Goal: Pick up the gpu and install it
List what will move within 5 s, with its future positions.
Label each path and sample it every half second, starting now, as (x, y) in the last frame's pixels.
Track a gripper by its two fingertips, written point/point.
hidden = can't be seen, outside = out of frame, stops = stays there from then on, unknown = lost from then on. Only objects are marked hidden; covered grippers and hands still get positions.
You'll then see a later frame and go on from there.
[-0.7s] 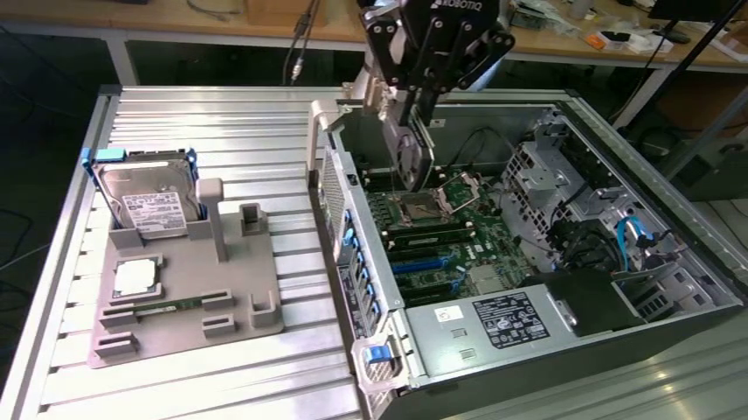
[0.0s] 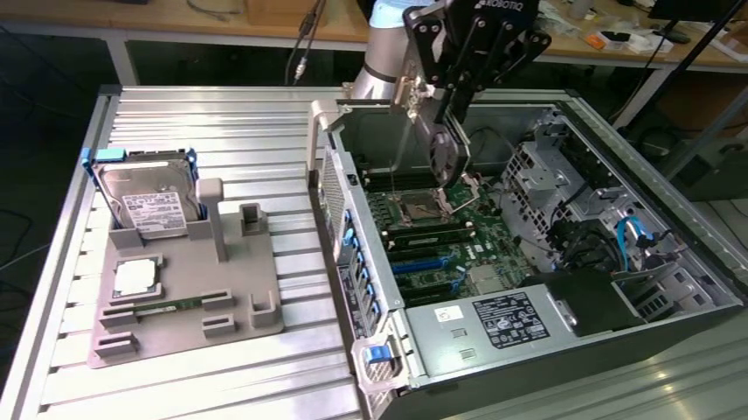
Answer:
graphics card with fan: (436, 128) (452, 127) (465, 126) (476, 125) (487, 125) (505, 124) (518, 124) (528, 124) stops
gripper: (451, 117)/(435, 117) (469, 117)/(455, 117) (484, 116)/(470, 116) (496, 116)/(482, 115) (514, 116)/(501, 115) (530, 115)/(517, 114) (541, 115)/(528, 115) (551, 116)/(538, 116) stops

